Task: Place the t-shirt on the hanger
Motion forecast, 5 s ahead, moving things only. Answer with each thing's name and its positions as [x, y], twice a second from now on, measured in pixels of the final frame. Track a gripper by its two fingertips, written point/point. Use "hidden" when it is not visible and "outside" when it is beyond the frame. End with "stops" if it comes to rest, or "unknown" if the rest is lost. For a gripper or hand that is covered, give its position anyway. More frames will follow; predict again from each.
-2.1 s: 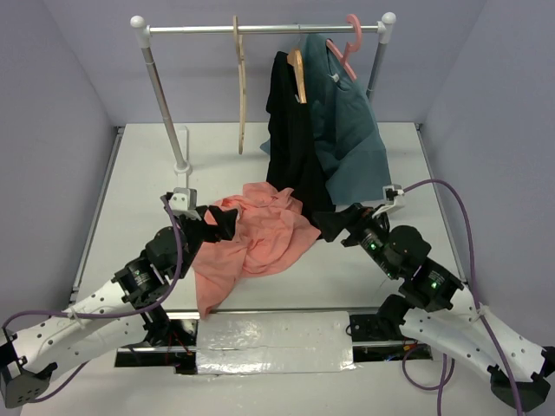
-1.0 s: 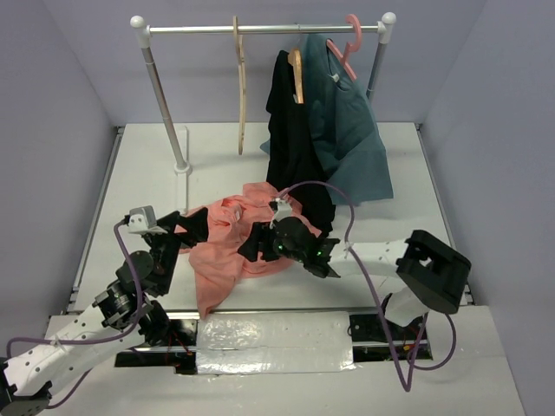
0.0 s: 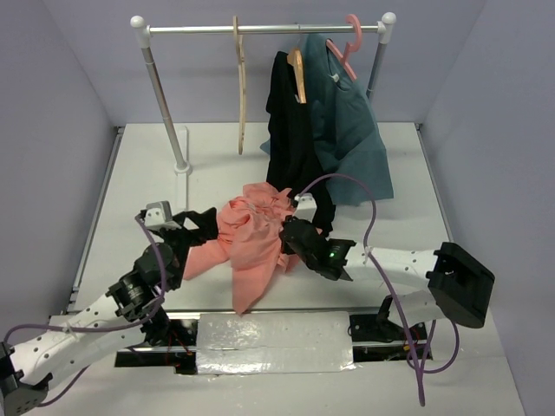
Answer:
robot's left gripper: [185, 212]/[214, 207] [195, 216]/[223, 207] [212, 225]/[236, 219] [210, 200]/[210, 200] [190, 213]/[190, 213] [184, 231]/[196, 225] [214, 222]/[228, 219] [227, 223]/[243, 216] [229, 224]/[244, 217] [224, 224]/[224, 224] [207, 235]/[207, 235]
robot's right gripper: [283, 233]/[283, 233] [296, 237]/[304, 236] [288, 231]/[304, 229] [293, 216]/[293, 216] [296, 223]/[296, 223] [280, 268]/[289, 263] [277, 252]/[290, 247] [286, 253]/[298, 248] [293, 252]/[305, 248] [294, 251]/[306, 248] [280, 254]/[293, 248]

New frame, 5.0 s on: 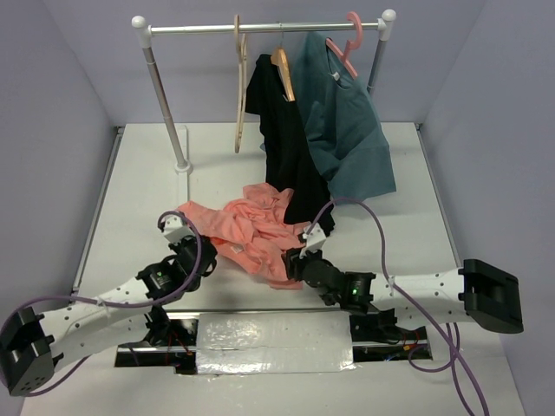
robot's left gripper: [206, 236]/[206, 236] [212, 232]/[212, 232] [213, 228]/[213, 228] [219, 204]/[219, 204] [214, 214]/[214, 214] [209, 218]/[209, 218] stops
robot's right gripper: [282, 254]/[295, 248] [250, 255]/[264, 245] [245, 249]/[251, 245] [260, 218]/[266, 216] [251, 172]/[275, 164] [219, 119]/[247, 115] [234, 108]/[260, 106] [239, 107]/[258, 105] [243, 101]/[259, 99] [247, 101]/[249, 100] [248, 97]/[249, 97]

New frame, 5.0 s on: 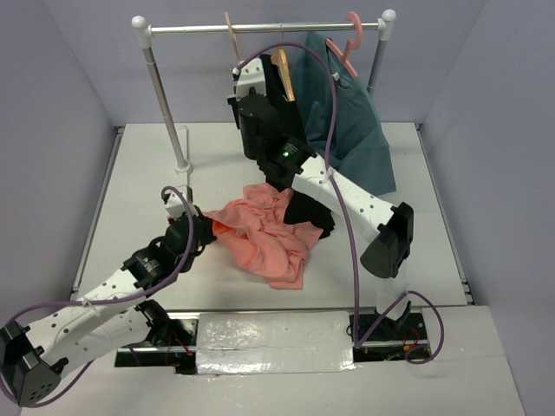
pink t-shirt: [266, 236] [266, 236] [266, 236] [266, 236] [262, 234] [259, 233] [258, 233] [257, 233] stops
beige plastic hanger: [239, 73] [252, 80] [255, 91] [276, 182] [282, 232] [280, 240] [279, 239] [278, 239] [274, 239] [266, 235] [256, 232]
robot's left gripper: [210, 219]/[210, 219] [210, 219]/[210, 219] [210, 219]/[210, 219] [212, 220]/[212, 220] [215, 209]/[215, 209] [208, 201]/[208, 201] [205, 198]/[205, 198] [204, 198]/[204, 198] [203, 198]/[203, 198] [206, 194]/[206, 194] [214, 191]/[214, 191]
robot's right gripper: [248, 97]/[249, 97] [257, 102]/[258, 102] [260, 108]/[261, 107] [285, 201]/[286, 201] [305, 253]/[306, 252] [307, 256]/[308, 255] [308, 256]/[309, 255] [308, 256]/[308, 255] [305, 256]/[306, 255] [297, 256]/[298, 255] [286, 259]/[287, 258]

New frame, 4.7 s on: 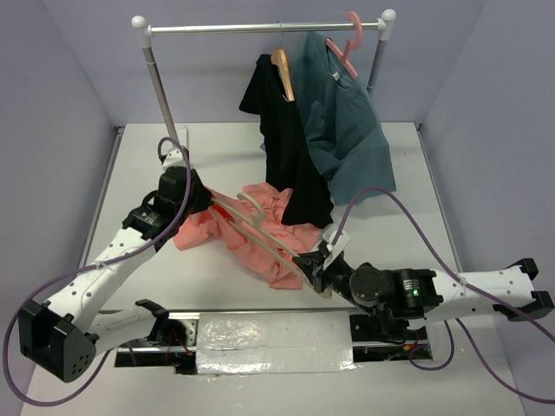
pink t-shirt: [255, 231] [255, 228] [252, 225] [259, 222] [264, 220] [265, 220] [264, 217] [266, 206] [268, 198] [263, 212] [254, 231]
beige plastic hanger: [260, 234] [253, 231] [261, 222] [271, 215] [276, 211] [277, 210] [280, 207] [290, 199] [293, 196] [278, 209] [264, 231]
robot's left gripper: [209, 193]/[209, 193] [226, 190]/[226, 190] [221, 172]/[221, 172] [269, 177]/[269, 177] [278, 196]/[278, 196] [274, 181]/[286, 195] [252, 161]/[278, 182] [277, 189]/[287, 219] [234, 166]/[251, 199] [207, 132]/[235, 165] [249, 182]/[257, 218]
robot's right gripper: [292, 256]/[293, 255] [282, 257]/[282, 256] [297, 252]/[298, 251] [305, 246]/[306, 245] [304, 242]/[305, 242] [306, 240]/[307, 239] [311, 239]/[311, 238] [319, 237]/[319, 236] [337, 233]/[338, 232] [315, 242]/[316, 241] [304, 251]/[305, 250]

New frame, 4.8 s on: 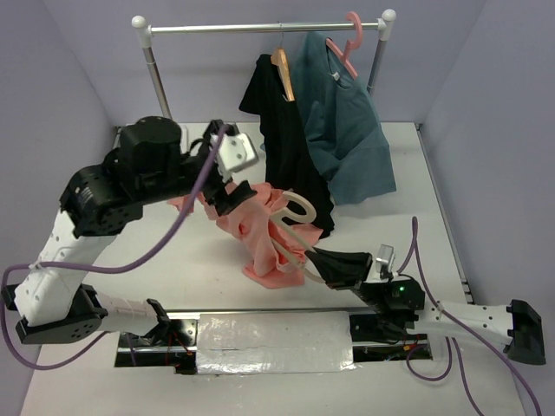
pink t-shirt: [258, 227] [249, 235] [243, 243] stops
beige plastic hanger: [268, 226] [258, 238] [247, 246] [244, 233] [249, 223] [252, 233] [253, 234] [253, 233] [248, 236] [253, 234] [258, 236]
robot's left gripper: [241, 154]/[257, 192] [246, 200]/[252, 231] [247, 244]/[247, 247] [247, 224]/[248, 227] [248, 225]/[249, 228] [245, 237]/[246, 240] [245, 237]/[246, 240] [246, 236]/[247, 239] [240, 241]/[241, 244] [250, 237]/[251, 240] [252, 238]/[253, 241]
robot's right gripper: [306, 249]/[306, 247] [302, 255]/[302, 254] [297, 257]/[298, 256] [314, 234]/[329, 219] [291, 236]/[305, 231] [281, 241]/[292, 239] [283, 243]/[293, 240] [278, 254]/[282, 252] [324, 216]/[324, 216] [344, 207]/[344, 207] [291, 222]/[295, 218]

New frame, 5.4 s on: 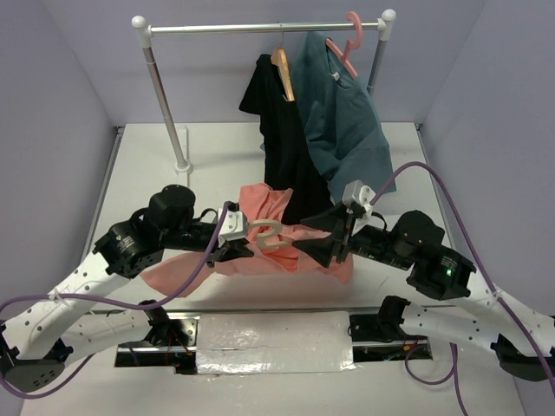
pink t-shirt: [252, 247] [259, 248] [259, 249] [291, 248] [291, 245] [299, 244] [301, 244] [299, 240] [296, 234] [296, 220] [284, 212]
beige plastic hanger: [258, 245] [260, 247] [259, 243] [287, 231] [297, 228] [310, 226] [313, 225] [315, 218] [306, 203] [287, 171] [276, 161]
robot's left gripper: [254, 250]/[254, 253] [255, 255]/[255, 258] [252, 246]/[252, 253] [232, 217]/[238, 229] [206, 195]/[224, 214] [201, 198]/[224, 220] [221, 215]/[221, 215] [207, 204]/[207, 204] [200, 201]/[200, 201] [170, 161]/[199, 168] [176, 159]/[204, 169]
robot's right gripper: [288, 241]/[296, 220] [263, 241]/[269, 218] [258, 223]/[258, 221] [284, 211]/[285, 209] [294, 206]/[295, 204] [309, 204]/[310, 202] [312, 203]/[313, 201] [319, 196]/[320, 194] [313, 187]/[314, 185] [274, 137]/[275, 135] [255, 132]/[257, 131]

